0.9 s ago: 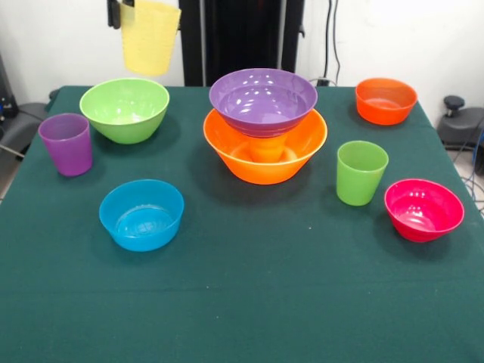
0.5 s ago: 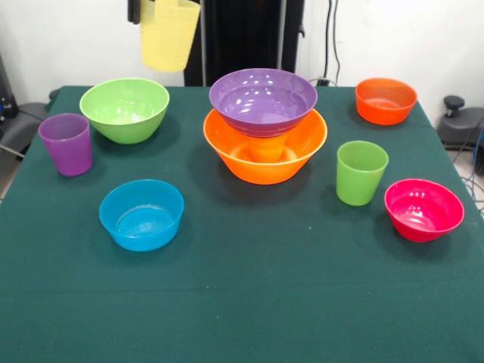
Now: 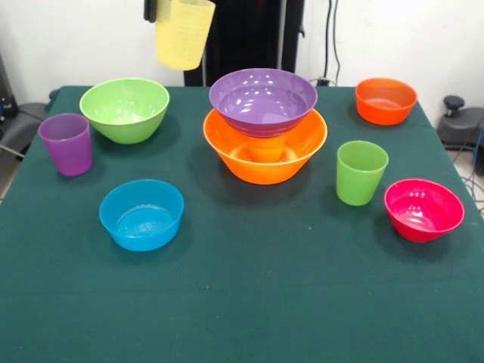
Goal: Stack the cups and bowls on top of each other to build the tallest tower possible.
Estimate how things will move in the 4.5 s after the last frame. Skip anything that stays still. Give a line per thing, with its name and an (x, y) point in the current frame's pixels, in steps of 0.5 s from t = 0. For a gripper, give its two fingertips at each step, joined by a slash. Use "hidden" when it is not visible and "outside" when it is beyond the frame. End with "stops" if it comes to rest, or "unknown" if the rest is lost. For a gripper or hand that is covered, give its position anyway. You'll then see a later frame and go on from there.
yellow plastic cup: (183, 32) (189, 32) (200, 43) (208, 64) (210, 68) (214, 45) (227, 29) (238, 27) (234, 26) (237, 33)
gripper: (162, 20)/(162, 20) (167, 20)/(167, 20) (178, 29)/(178, 29) (190, 57)/(190, 57) (190, 62)/(190, 62) (193, 35)/(193, 35) (207, 10)/(207, 10) (220, 13)/(220, 13) (215, 11)/(215, 11) (217, 21)/(217, 21)

